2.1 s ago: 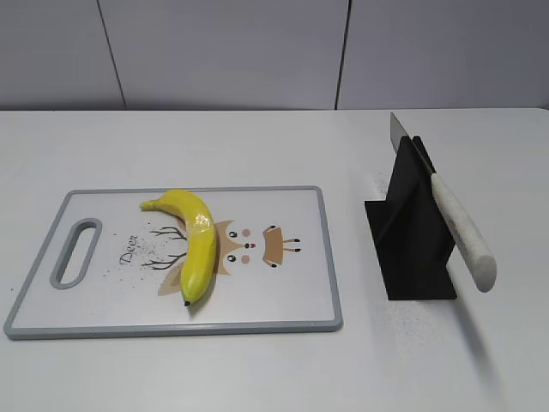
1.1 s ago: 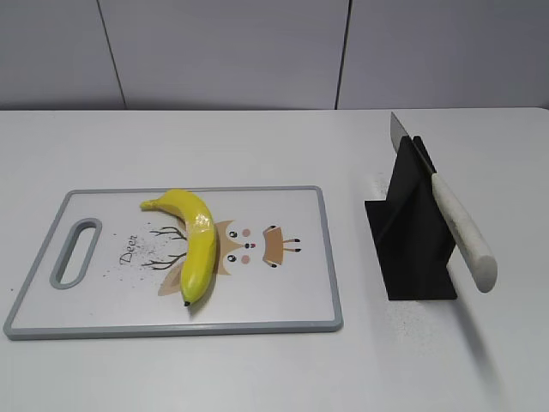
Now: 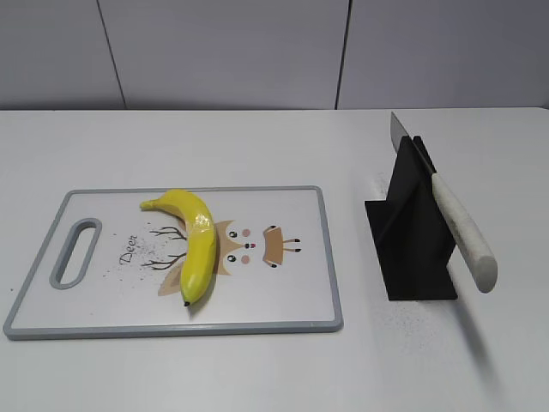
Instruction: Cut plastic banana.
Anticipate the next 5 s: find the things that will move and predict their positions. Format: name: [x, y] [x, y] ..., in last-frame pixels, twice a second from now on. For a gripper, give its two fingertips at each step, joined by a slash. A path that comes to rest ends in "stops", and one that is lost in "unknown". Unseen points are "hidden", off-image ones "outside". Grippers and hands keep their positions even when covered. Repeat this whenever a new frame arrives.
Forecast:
knife with white handle: [439, 194] [439, 194] [439, 194] [441, 192] [451, 152] [458, 110] [453, 64] [385, 79] [287, 122] [252, 143] [228, 118]
robot's left gripper: outside outside outside outside outside outside outside outside [18, 16]/[37, 66] [138, 98]/[125, 155] [134, 122]/[125, 159]
robot's right gripper: outside [464, 205]/[522, 200] [438, 250]/[489, 246] [445, 265]/[462, 264] [457, 230]/[475, 231] [469, 127]/[487, 129] [479, 112]/[497, 111] [437, 70]/[449, 64] [381, 135]/[381, 124] [333, 143]/[331, 131] [321, 129]/[319, 116]

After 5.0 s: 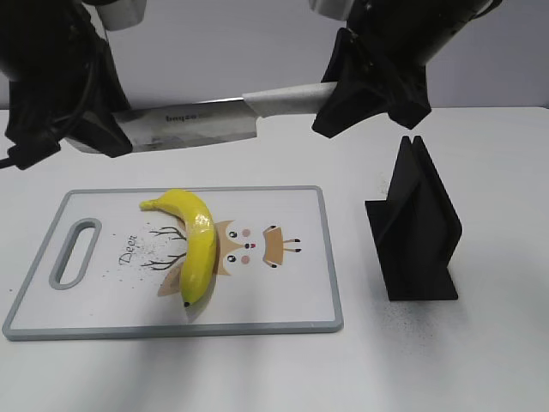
knife with white handle: [226, 116] [224, 129] [224, 176] [224, 213] [223, 187] [222, 139] [223, 140] [228, 148] [252, 128] [331, 95] [420, 80]
robot's left gripper: [134, 122]/[126, 155] [117, 136]/[117, 136] [162, 196]/[162, 196] [182, 241]/[182, 242] [162, 212]/[162, 212] [133, 164]/[133, 164] [128, 157]/[128, 157] [136, 140]/[128, 185] [23, 122]/[56, 156] outside outside
robot's right gripper: [320, 129]/[319, 116] [314, 127]/[313, 115] [301, 188]/[301, 178] [306, 240]/[306, 231] [306, 200]/[305, 190] [310, 166]/[309, 155] [312, 166]/[310, 155] [314, 164]/[312, 153] [326, 144]/[329, 134] [365, 120]/[375, 114] [444, 122]/[461, 121]

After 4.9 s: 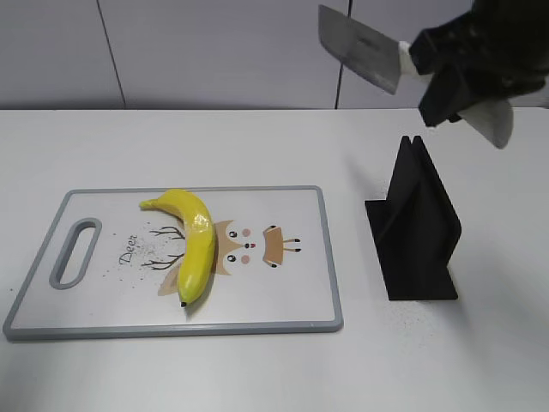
knife with white handle: [413, 74] [461, 112] [474, 132] [459, 154] [449, 179] [442, 200] stops
robot's right gripper: [428, 114]/[445, 112] [488, 163]/[507, 164] [480, 172]/[499, 173] [463, 192]/[480, 192] [459, 226]/[477, 226] [436, 245]/[508, 242] outside outside outside stops

